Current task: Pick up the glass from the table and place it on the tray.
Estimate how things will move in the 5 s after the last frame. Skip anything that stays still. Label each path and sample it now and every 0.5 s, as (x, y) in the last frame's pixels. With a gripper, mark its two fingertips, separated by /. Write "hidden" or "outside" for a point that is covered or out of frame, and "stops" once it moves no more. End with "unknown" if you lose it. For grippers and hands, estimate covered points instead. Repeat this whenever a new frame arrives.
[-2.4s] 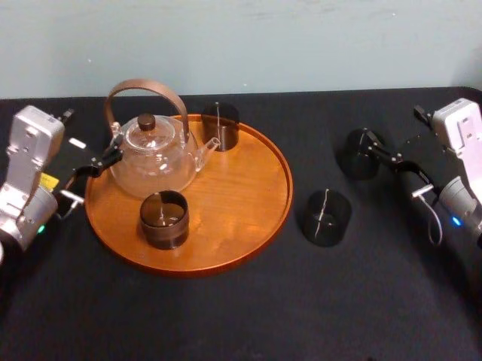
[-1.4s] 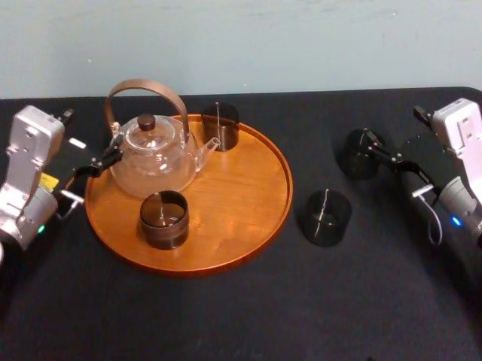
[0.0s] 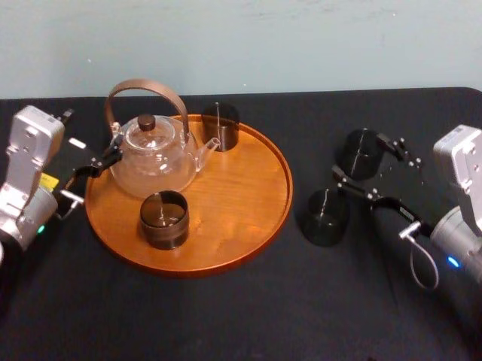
robot's right gripper: (338, 176)/(379, 148) (330, 208)/(369, 179) (330, 221)/(368, 195) (329, 228)/(366, 203) (325, 234)/(360, 211) (319, 233)/(353, 210) (308, 228)/(341, 205) (300, 227)/(332, 204) stops

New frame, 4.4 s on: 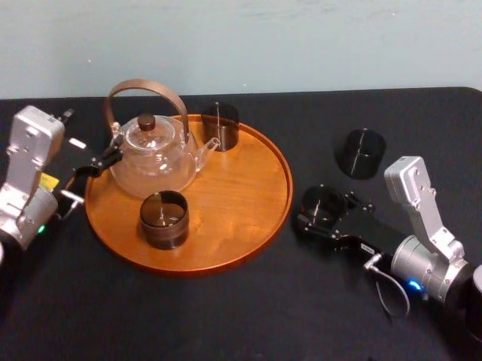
dark tinted glass: (322, 213) (322, 213) (318, 214) (307, 210) (283, 203) (248, 203) (238, 207) (242, 205) (245, 203) (243, 204) (240, 205)
robot's right gripper: (302, 226)/(331, 204) (302, 226)/(331, 204) (302, 226)/(331, 204) (288, 226)/(315, 202) (267, 221)/(293, 193) (229, 223)/(254, 192) (216, 228)/(239, 197) (223, 224)/(246, 195) (226, 220)/(249, 192) (222, 222)/(245, 194) (218, 222)/(241, 195)

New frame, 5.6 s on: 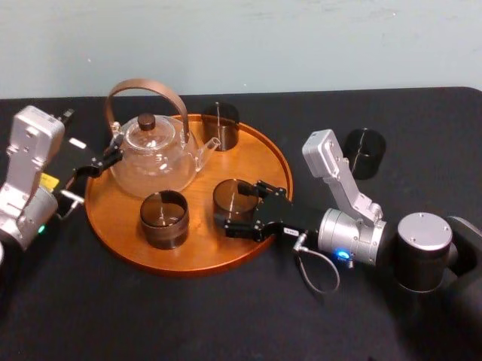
dark tinted glass: (236, 208) (235, 210) (234, 213) (232, 216) (229, 220) stops
robot's right gripper: (216, 225)/(238, 198) (217, 224)/(239, 198) (216, 226)/(241, 196) (217, 228)/(240, 198) (220, 240)/(245, 209) (232, 240)/(258, 207) (265, 232)/(294, 202) (323, 211)/(357, 188) (363, 195)/(398, 178) (376, 184)/(411, 171) (370, 174)/(405, 162)

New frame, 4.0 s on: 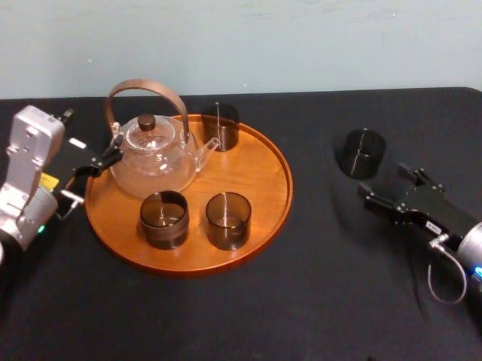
robot's right gripper: (363, 195)/(398, 178) (376, 184)/(411, 171) (370, 174)/(405, 162) (363, 166)/(396, 154) (359, 162)/(391, 151) (350, 159)/(381, 147) (345, 157)/(376, 145) (345, 157)/(376, 145) (344, 160)/(375, 148) stops

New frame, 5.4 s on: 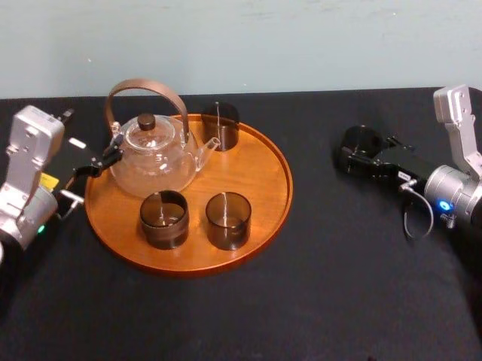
dark tinted glass: (361, 151) (334, 147) (307, 142) (279, 138) (257, 143) (248, 150) (248, 154) (247, 161) stops
robot's right gripper: (345, 159)/(373, 148) (336, 160)/(364, 145) (299, 153)/(326, 133) (264, 153)/(289, 129) (240, 159)/(263, 134) (233, 167)/(256, 142) (234, 167)/(257, 141) (235, 168)/(259, 142) (246, 178)/(271, 152) (270, 186)/(298, 159) (328, 169)/(363, 145)

